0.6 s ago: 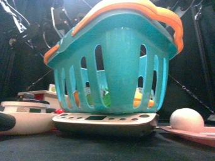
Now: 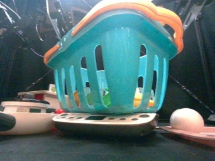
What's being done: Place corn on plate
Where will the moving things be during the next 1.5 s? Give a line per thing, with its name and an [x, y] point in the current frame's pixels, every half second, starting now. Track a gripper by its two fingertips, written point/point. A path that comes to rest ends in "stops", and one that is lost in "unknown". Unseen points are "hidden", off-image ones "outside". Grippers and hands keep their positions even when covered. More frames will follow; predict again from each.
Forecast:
yellow toy corn: [168, 0] [203, 53] [212, 100] [210, 119]
left gripper: [90, 18]/[86, 17] [79, 25]/[76, 23] [75, 28]/[72, 26] [75, 26]/[72, 24]
right gripper: outside [200, 45]/[205, 48] [213, 94]/[214, 97] [212, 113]/[214, 116]

